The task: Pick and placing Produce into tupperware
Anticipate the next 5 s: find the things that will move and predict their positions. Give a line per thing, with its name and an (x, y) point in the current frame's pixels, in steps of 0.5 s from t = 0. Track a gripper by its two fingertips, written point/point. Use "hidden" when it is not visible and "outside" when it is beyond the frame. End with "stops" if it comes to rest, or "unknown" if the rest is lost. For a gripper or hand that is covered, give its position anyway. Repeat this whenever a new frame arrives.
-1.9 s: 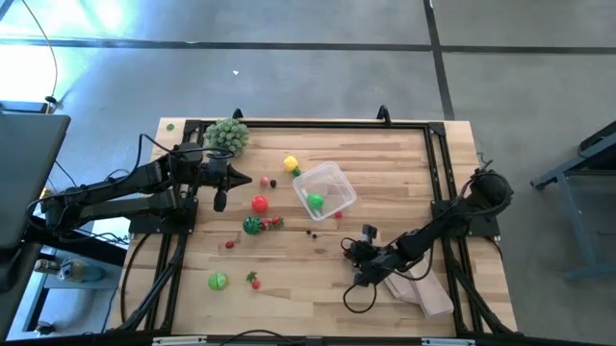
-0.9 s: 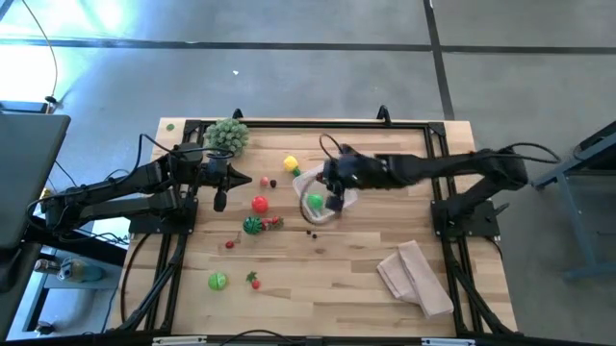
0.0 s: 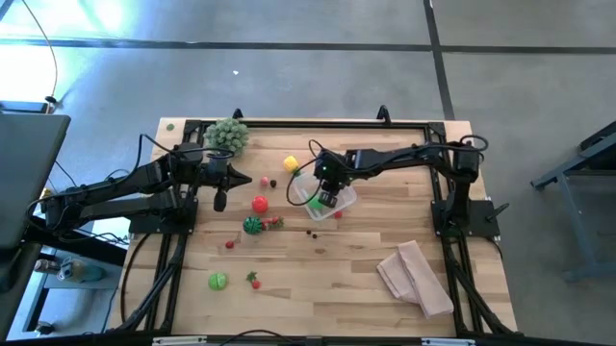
robot's right gripper: (323, 188)/(324, 186) (324, 190)/(325, 187) (322, 190)/(324, 184) (319, 184)/(321, 176) (338, 190)/(342, 182) (347, 230)/(349, 222) (340, 224)/(343, 216) (338, 218)/(341, 210) (337, 215)/(340, 207) stops

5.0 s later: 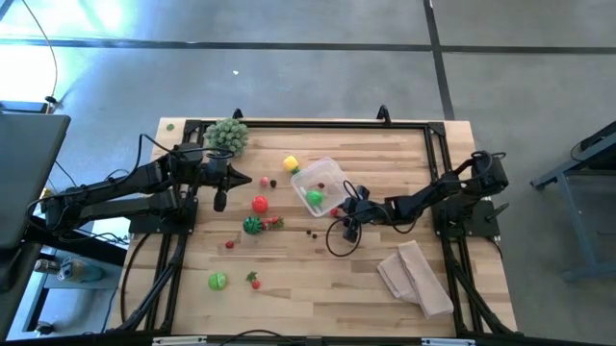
red raspberry: (335, 211) (335, 211) (334, 211) (334, 212) (334, 213) (334, 215) (332, 220) (332, 200) (329, 171) (321, 177) hidden
robot's right gripper: (334, 216)/(337, 207) (333, 217)/(336, 206) (331, 218)/(334, 207) (331, 218)/(334, 208) (332, 216)/(334, 210) (332, 218)/(334, 212) (329, 229)/(330, 223) (334, 199)/(336, 192) (326, 174)/(328, 168) (321, 180)/(323, 174) (322, 178)/(324, 173)

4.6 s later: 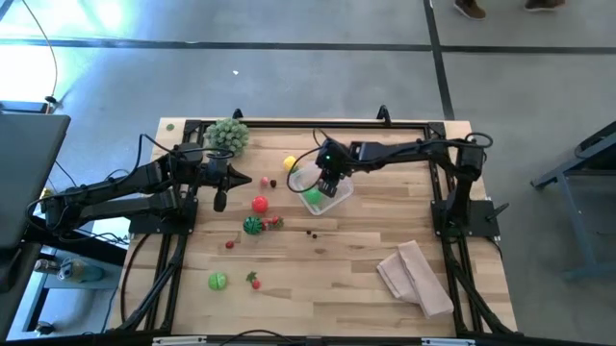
robot's right gripper: (322, 178)/(324, 173) (322, 178)/(324, 173) (320, 178)/(323, 171) (322, 176)/(324, 168) (358, 199)/(360, 189) (359, 250)/(361, 241) (336, 256)/(337, 247) (326, 253)/(327, 244) (321, 242)/(323, 234) (317, 242)/(318, 233) (310, 243)/(312, 233)

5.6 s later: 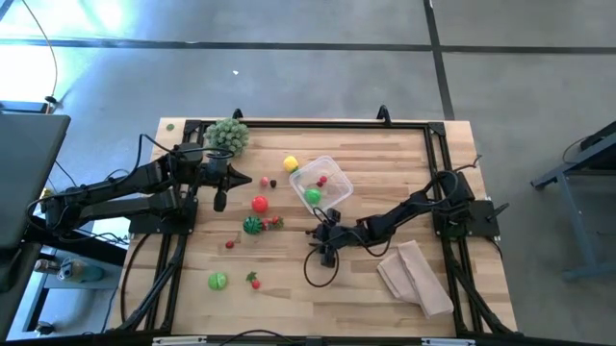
small dark berry: (315, 236) (315, 236) (315, 236) (315, 236) (315, 236) (315, 236) (315, 236) (314, 236) (318, 218) (324, 186) (326, 171)
robot's right gripper: (311, 244)/(312, 234) (313, 245)/(314, 234) (314, 246)/(316, 236) (316, 246)/(317, 236) (318, 243)/(319, 236) (315, 241)/(316, 234) (314, 239)/(315, 235) (314, 238)/(314, 236) (311, 239)/(311, 236) (324, 192)/(325, 190) (327, 171)/(328, 170)

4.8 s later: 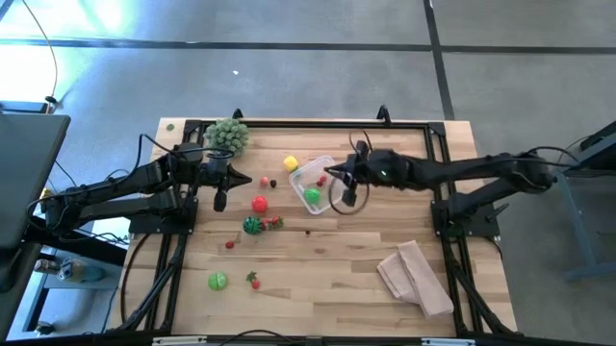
small dark berry: (326, 169) (326, 172) hidden hidden (337, 197) stops
robot's right gripper: (328, 171)/(329, 169) (319, 176)/(319, 175) (319, 178)/(320, 177) (330, 220)/(330, 217) (351, 259)/(352, 256) (325, 250)/(327, 244) (310, 240)/(313, 232) (307, 235)/(310, 226) (306, 237)/(309, 228) (307, 237)/(308, 231) (308, 236)/(309, 233)

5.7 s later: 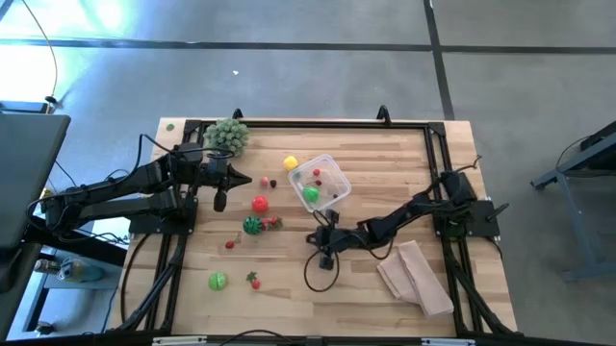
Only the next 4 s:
robot's right gripper: (307, 240)/(307, 237) (310, 216)/(310, 213) (321, 163)/(322, 160) (315, 173)/(316, 171) (312, 179)/(312, 177) (316, 182)/(317, 179) (316, 183)/(317, 178) (321, 182)/(322, 176) (331, 195)/(332, 189)

